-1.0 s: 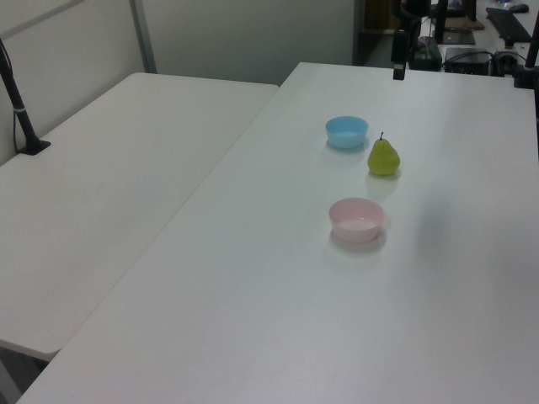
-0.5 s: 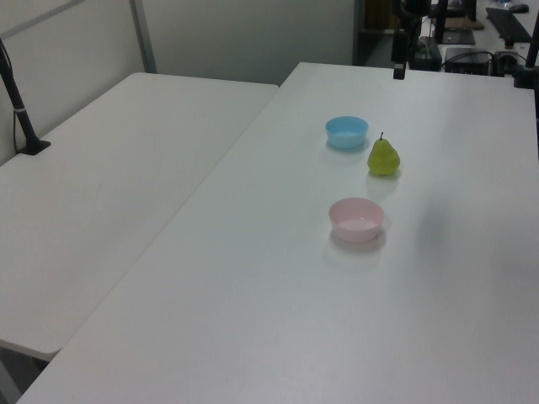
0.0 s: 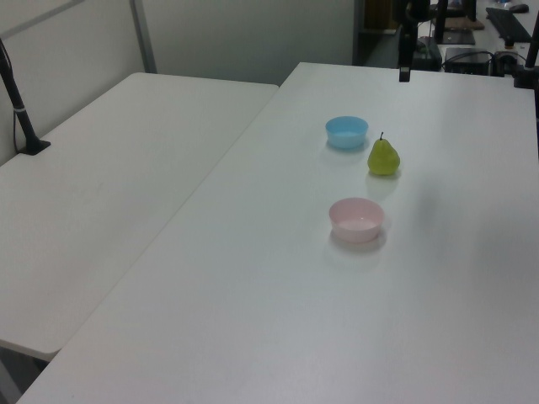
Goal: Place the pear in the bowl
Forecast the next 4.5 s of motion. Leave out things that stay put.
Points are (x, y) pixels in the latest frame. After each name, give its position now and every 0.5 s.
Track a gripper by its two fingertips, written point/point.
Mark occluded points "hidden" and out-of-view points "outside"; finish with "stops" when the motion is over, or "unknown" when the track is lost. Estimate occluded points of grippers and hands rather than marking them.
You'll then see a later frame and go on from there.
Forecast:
green pear: (383, 158) (383, 158) (383, 158) (382, 157) (379, 132) (367, 161) (357, 197) (353, 215) stops
gripper: (408, 64)/(405, 80) (395, 111)/(391, 128) (389, 145)/(386, 161) (387, 154)/(385, 166) (386, 126)/(385, 138) (372, 155)/(367, 170) (361, 193)/(355, 209) (358, 209)/(353, 226) (357, 180)/(348, 204) (380, 100)/(371, 120)

